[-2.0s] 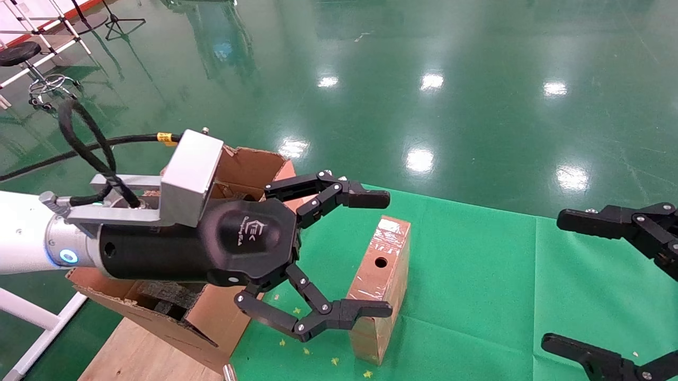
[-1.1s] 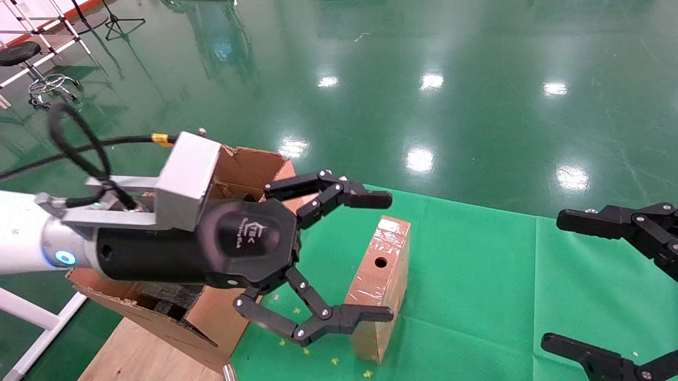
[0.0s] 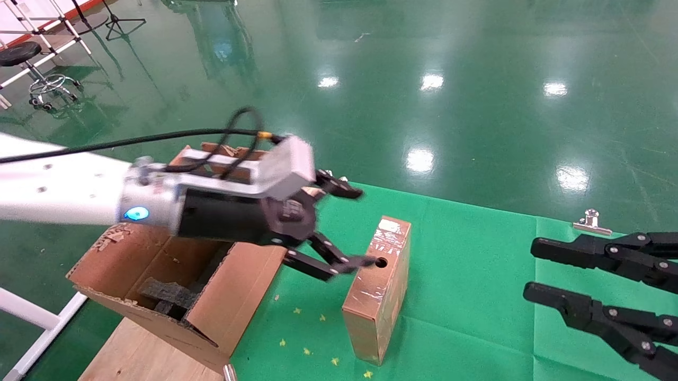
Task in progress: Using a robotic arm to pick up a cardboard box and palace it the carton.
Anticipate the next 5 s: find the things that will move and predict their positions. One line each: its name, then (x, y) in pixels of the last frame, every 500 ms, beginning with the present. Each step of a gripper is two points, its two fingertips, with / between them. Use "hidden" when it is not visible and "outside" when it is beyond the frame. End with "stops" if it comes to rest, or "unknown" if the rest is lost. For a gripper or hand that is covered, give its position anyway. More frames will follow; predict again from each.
small taped cardboard box: (378, 289) (378, 289) (378, 289) (378, 289) (378, 289) (378, 289) (377, 290) (375, 261) (273, 206) (171, 167) (167, 210)
robot's left gripper: (366, 271)/(363, 214) (386, 270)/(364, 229) (402, 276)/(372, 241) (405, 282)/(375, 246) (401, 297)/(373, 259) (399, 298)/(372, 260) (399, 294)/(376, 263) (383, 253)/(371, 237) (260, 126)/(252, 118) (172, 171)/(163, 166) (163, 190)/(155, 185)
robot's right gripper: (623, 338)/(630, 284) (620, 316)/(622, 301) (620, 311)/(621, 305) (620, 311)/(621, 305) (620, 311)/(621, 305) (620, 313)/(622, 303) (622, 332)/(628, 288) (635, 365)/(646, 269) outside/(660, 260) stops

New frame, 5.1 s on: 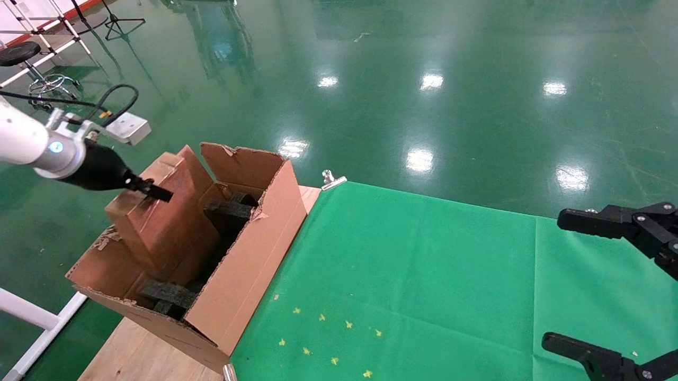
small taped cardboard box: (166, 219) (172, 208) (165, 226) (162, 242) (167, 244) (172, 243) (206, 275) stops
robot's left gripper: (165, 185)/(156, 180) (165, 190)/(156, 186) (153, 207)/(145, 204) (153, 229)/(145, 226) (160, 229)/(152, 226) (161, 228)/(150, 222) (206, 201)/(186, 190) (241, 190)/(220, 171) (276, 198)/(258, 174) (323, 213)/(310, 180) (355, 238)/(348, 190)

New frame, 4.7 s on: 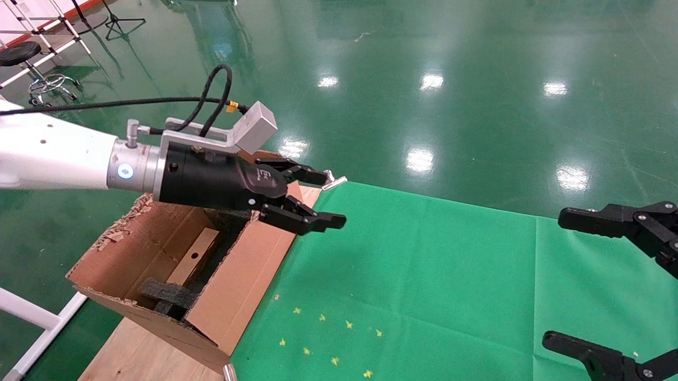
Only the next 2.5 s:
robot's left gripper: (337, 222)/(327, 184) (364, 253)/(360, 196) (373, 312)/(377, 220) (372, 326)/(378, 226) (372, 320)/(377, 224) (372, 319)/(377, 223)

